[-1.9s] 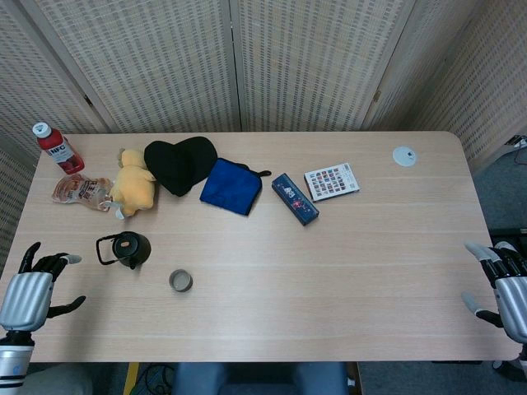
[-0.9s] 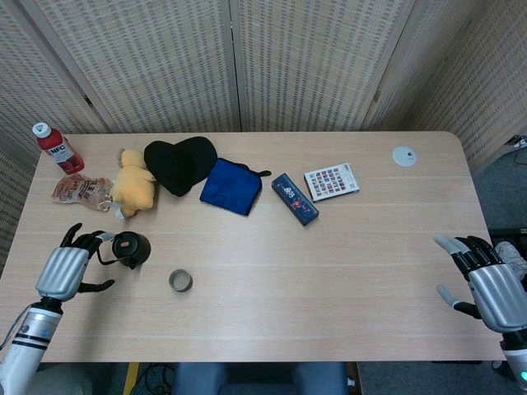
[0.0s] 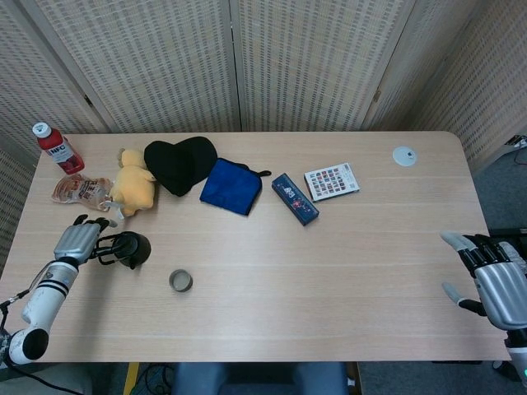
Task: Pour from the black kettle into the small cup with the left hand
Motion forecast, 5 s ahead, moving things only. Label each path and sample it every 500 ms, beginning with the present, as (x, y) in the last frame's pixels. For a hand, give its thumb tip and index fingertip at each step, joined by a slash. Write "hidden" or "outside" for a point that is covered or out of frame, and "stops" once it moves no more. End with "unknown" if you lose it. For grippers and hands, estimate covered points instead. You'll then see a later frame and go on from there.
black kettle: (129, 249) (127, 251) (125, 257) (130, 260) (132, 262) (132, 263) stops
left robot hand: (127, 244)/(115, 224) (123, 248)/(105, 239) (122, 259)/(101, 254) (125, 260)/(109, 247) (132, 273)/(118, 253) (137, 284)/(125, 265) (140, 290)/(125, 274) (144, 292)/(128, 276) (147, 293)/(128, 276) (148, 295)/(126, 278) (148, 297)/(124, 279)
right robot hand: (444, 284)/(441, 233) (442, 283)/(440, 232) (442, 281)/(439, 231) (445, 281)/(442, 230) (454, 276)/(454, 225) (455, 275)/(455, 225) (463, 270)/(465, 219) stops

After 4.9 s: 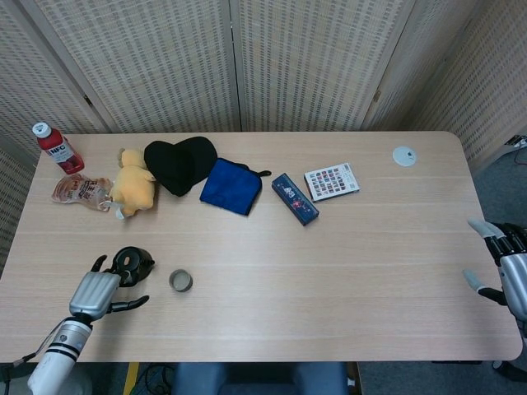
black kettle: (132, 266) (132, 267) (131, 268) (130, 269) (126, 271) (120, 270) (115, 266) (118, 265) (126, 267) (133, 270) (137, 272)
left robot hand: (148, 297)/(124, 279) (147, 298)/(124, 281) (148, 296)/(121, 280) (147, 291)/(119, 277) (142, 274)/(117, 267) (137, 263)/(111, 260) (131, 256)/(106, 257) (131, 253)/(108, 260) (138, 256)/(115, 263) (144, 259)/(120, 265) (146, 261)/(124, 267)
right robot hand: (464, 270)/(469, 220) (464, 270)/(467, 220) (466, 269)/(470, 219) (468, 269)/(473, 218) (470, 267)/(476, 216) (470, 266)/(477, 216) (471, 267)/(478, 216) (474, 267)/(481, 215) (477, 266)/(484, 214) stops

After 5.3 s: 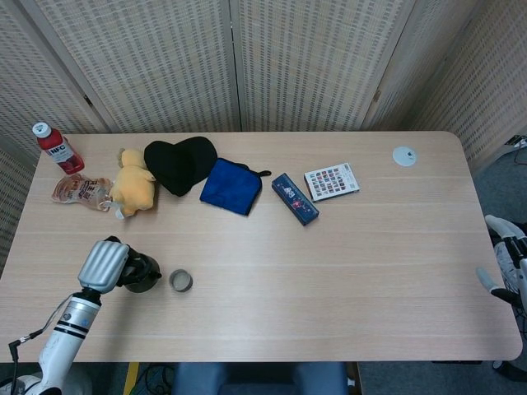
black kettle: (138, 272) (137, 270) (145, 267) (150, 265) (150, 265) (149, 264) (148, 265) (148, 265) (149, 266) (152, 267) (157, 266)
left robot hand: (147, 261)/(125, 267) (149, 263)/(130, 265) (160, 265)/(140, 263) (167, 268)/(148, 263) (169, 269)/(151, 263) (170, 271)/(151, 264) (169, 272)/(151, 265) (169, 272)/(151, 266) (169, 272)/(151, 265) (167, 266)/(149, 263) (167, 256)/(147, 259)
right robot hand: (478, 268)/(486, 216) (481, 270)/(490, 217) stops

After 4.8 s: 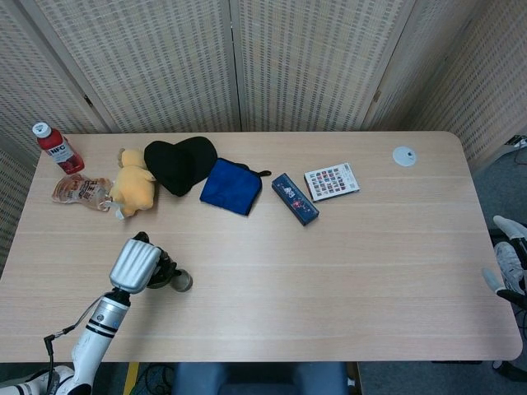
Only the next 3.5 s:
black kettle: (155, 267) (160, 263) (150, 258) (144, 255) stops
left robot hand: (166, 260)/(147, 261) (167, 250)/(146, 257) (161, 245)/(136, 249) (158, 244)/(134, 248) (156, 245)/(133, 249) (153, 247)/(134, 250) (150, 246)/(134, 244) (135, 249)/(116, 232)
right robot hand: (483, 268)/(494, 217) (483, 268)/(494, 216) (483, 267)/(493, 216) (482, 267)/(491, 216) (481, 267)/(490, 215) (482, 267)/(490, 215) (481, 267)/(489, 216) (466, 272)/(470, 223)

